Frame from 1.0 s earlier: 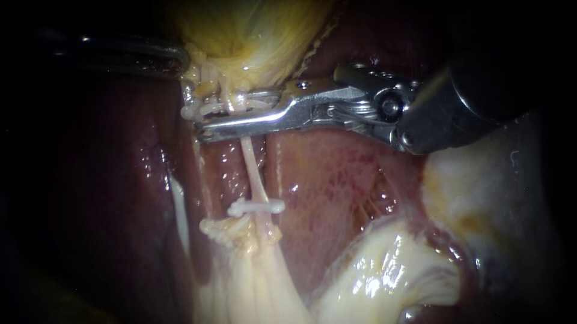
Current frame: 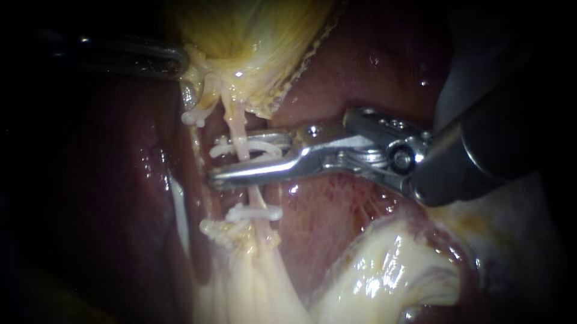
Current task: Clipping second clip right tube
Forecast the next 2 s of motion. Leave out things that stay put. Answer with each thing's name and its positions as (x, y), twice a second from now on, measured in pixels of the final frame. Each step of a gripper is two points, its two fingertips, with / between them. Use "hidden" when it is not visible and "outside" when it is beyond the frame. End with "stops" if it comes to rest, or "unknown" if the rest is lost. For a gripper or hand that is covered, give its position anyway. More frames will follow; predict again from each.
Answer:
white surgical clip: (246, 156) (252, 194) (250, 212) (245, 214) (240, 216)
right gripper: (208, 179)/(216, 142) (213, 219)/(221, 179) (213, 240)/(219, 200) (206, 235)/(210, 208) (199, 230)/(201, 216)

